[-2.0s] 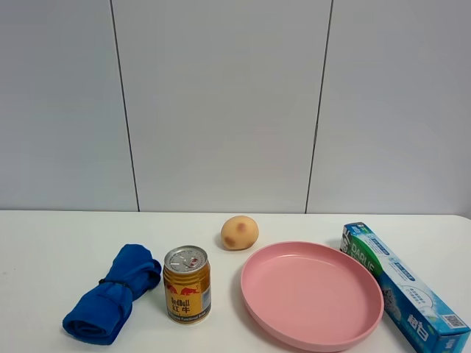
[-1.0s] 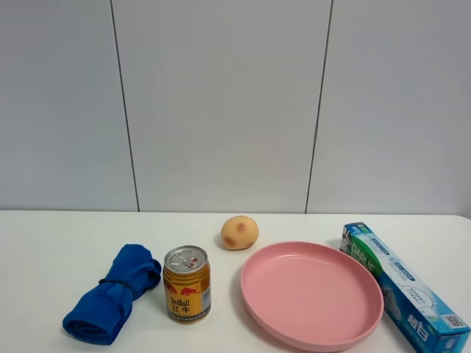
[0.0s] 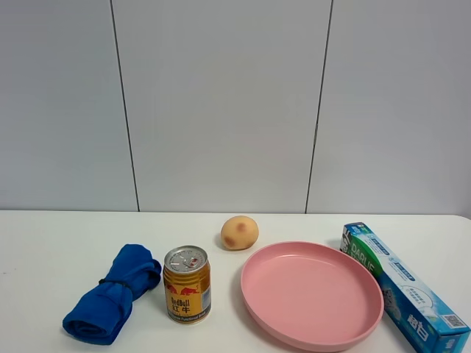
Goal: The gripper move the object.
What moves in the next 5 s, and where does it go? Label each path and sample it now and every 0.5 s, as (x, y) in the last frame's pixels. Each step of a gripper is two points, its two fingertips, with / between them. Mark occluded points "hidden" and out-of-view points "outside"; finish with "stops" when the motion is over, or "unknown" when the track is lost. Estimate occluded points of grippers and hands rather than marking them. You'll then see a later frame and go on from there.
Darlie toothpaste box: (402, 288) (402, 288) (402, 288) (402, 288) (402, 288) (402, 288) (403, 287) (413, 285) (413, 278) (378, 151) (284, 73)
black robot gripper: outside outside (441, 129)/(470, 121) (418, 166)/(470, 157) (401, 220)/(465, 212) (385, 270)/(450, 269) (383, 288)/(438, 283) (394, 281)/(422, 277) (401, 273)/(427, 268) (371, 149)/(393, 144) (280, 78)/(297, 74)

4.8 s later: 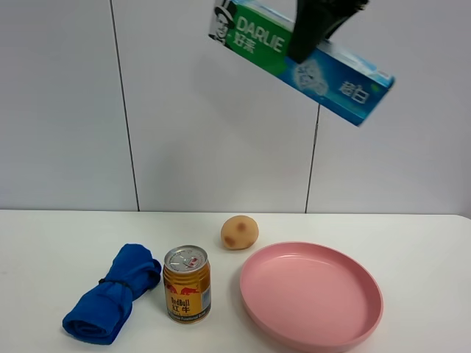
Darlie toothpaste box: (300, 57) (248, 106) (197, 155) (145, 203) (148, 221) (152, 231) stops
black robot gripper: (295, 61)/(313, 57) (248, 115)/(263, 109) (201, 168)/(213, 160) (154, 222)/(163, 212) (151, 223)/(155, 212) (147, 201)/(148, 189) (142, 152)/(143, 139) outside outside outside outside

